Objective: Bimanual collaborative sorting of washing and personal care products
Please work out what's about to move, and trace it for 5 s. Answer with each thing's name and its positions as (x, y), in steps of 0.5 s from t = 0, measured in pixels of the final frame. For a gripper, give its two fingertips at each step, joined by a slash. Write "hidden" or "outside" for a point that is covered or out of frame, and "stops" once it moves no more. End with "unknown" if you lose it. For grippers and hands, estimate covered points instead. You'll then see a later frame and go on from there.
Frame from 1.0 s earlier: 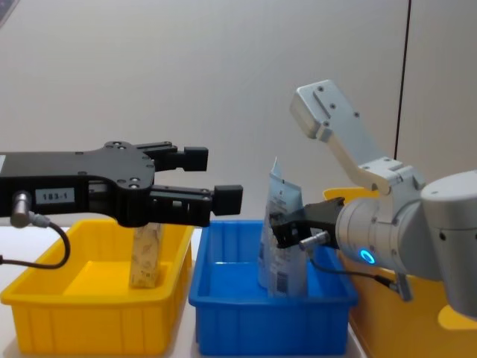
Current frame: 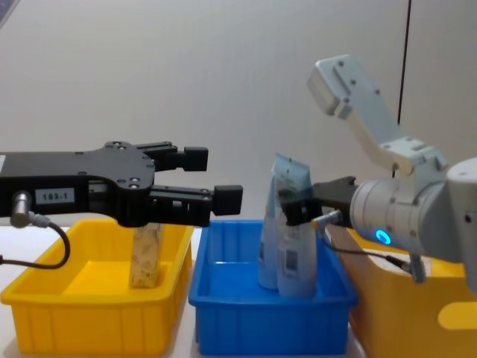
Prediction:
white and light blue tube: (295, 226) (324, 182) (353, 138) (383, 101) (410, 103) (420, 131) (428, 172) (439, 219) (450, 267) (456, 295) (456, 295)
right gripper: (281, 199)/(287, 196) (314, 153)/(320, 151) (347, 107)/(354, 106) (380, 68)/(388, 68) (405, 71)/(413, 71) (413, 99)/(420, 99) (413, 127)/(426, 125) (407, 143)/(435, 136) (402, 158)/(444, 147) (396, 167)/(446, 152) (388, 165)/(438, 149)

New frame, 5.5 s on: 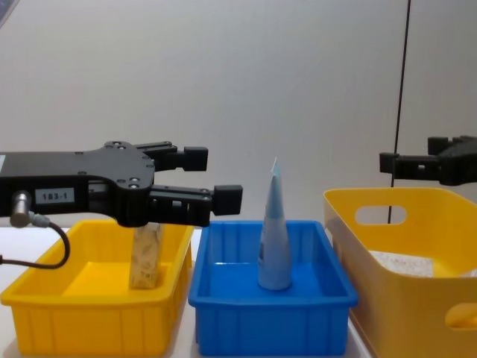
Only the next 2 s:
right gripper: (381, 163)/(429, 146) (374, 163)/(416, 143) (365, 172)/(402, 149) (357, 180)/(392, 155) (355, 183)/(389, 158)

